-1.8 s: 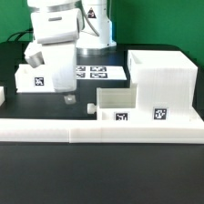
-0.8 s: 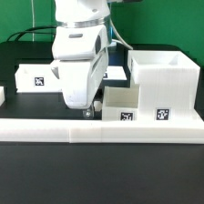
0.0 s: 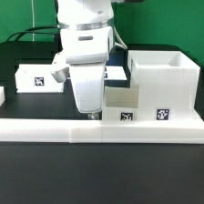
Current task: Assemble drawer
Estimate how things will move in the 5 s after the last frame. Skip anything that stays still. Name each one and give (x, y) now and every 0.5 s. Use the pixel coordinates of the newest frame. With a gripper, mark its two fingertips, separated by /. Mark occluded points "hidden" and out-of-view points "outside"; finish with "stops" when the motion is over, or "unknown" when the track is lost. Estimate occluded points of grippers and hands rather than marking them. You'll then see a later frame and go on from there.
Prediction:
white drawer with knob: (123, 106) (123, 106) (123, 106) (123, 106) (123, 106) (123, 106) (123, 106) (124, 105) (123, 106) (123, 107) (135, 107)
gripper: (93, 118)/(94, 101) (97, 118)/(97, 99) (96, 119)/(97, 100) (97, 117)/(99, 98) (97, 117)/(98, 98) (96, 117)/(97, 98) (96, 108)/(98, 89) (98, 105)/(100, 86) (97, 106)/(99, 87) (93, 110)/(94, 89) (113, 111)/(113, 90)

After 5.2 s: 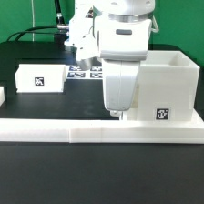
white drawer housing: (163, 88) (165, 87) (164, 87) (163, 88) (163, 88) (163, 88) (164, 88) (167, 85) (162, 87) stops
white drawer with knob: (140, 106) (142, 105) (142, 105) (141, 106) (141, 106) (141, 106) (142, 106) (148, 102) (146, 105) stops
gripper: (115, 112)/(115, 91) (119, 111)/(118, 89) (119, 114)/(117, 90) (117, 115)/(116, 90) (102, 99)/(101, 78) (99, 102)/(97, 79) (110, 106)/(111, 83) (124, 106)/(125, 82) (112, 108)/(113, 84) (95, 88)/(97, 68) (82, 78)/(86, 61)

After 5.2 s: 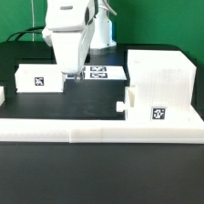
white drawer with knob: (40, 78) (40, 78) (40, 78) (40, 78) (40, 78) (40, 78) (40, 78) (40, 78) (42, 79) (42, 79) (55, 72)
gripper: (80, 80)/(85, 65) (78, 85)/(88, 69) (64, 72)/(85, 62) (62, 71)/(88, 63) (54, 66)/(83, 64) (52, 68)/(80, 65) (48, 79)/(75, 77) (50, 82)/(72, 80) (60, 81)/(63, 81) (61, 81)/(62, 81) (80, 68)/(82, 68)

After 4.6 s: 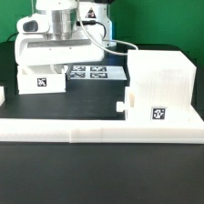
white drawer with knob: (42, 79) (59, 70) (65, 73) (73, 76) (84, 81) (83, 79) (85, 78) (92, 82) (95, 85) (101, 87) (100, 88)
gripper: (61, 81)/(62, 81) (83, 66)/(85, 65) (80, 70)/(82, 69) (81, 72)/(82, 71) (78, 76)/(78, 76) (79, 77)/(79, 76) (88, 76)/(88, 76) (92, 80)/(93, 80) (92, 82)/(92, 81) (100, 83)/(100, 82) (93, 86)/(93, 86)

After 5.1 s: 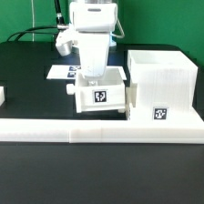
white drawer with knob: (99, 89) (104, 85) (107, 88) (108, 88) (111, 88) (115, 87) (118, 87) stops
gripper: (93, 85)/(93, 84) (97, 81)/(97, 81) (100, 84)/(100, 83) (100, 84)/(100, 84) (104, 84)/(104, 84) (106, 84)/(106, 83) (113, 83)/(113, 83) (112, 85)/(112, 84) (112, 85)/(111, 82) (116, 75)/(115, 66) (99, 58)/(97, 49)

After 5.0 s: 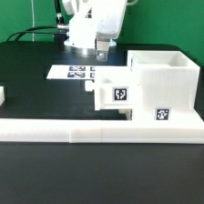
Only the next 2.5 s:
white drawer with knob: (118, 87) (118, 87) (124, 87) (136, 86) (150, 86) (149, 87)
gripper: (99, 58)/(97, 49) (68, 71)/(66, 60) (76, 85)/(74, 71) (102, 90)/(104, 75) (113, 92)/(116, 77) (79, 87)/(84, 72)

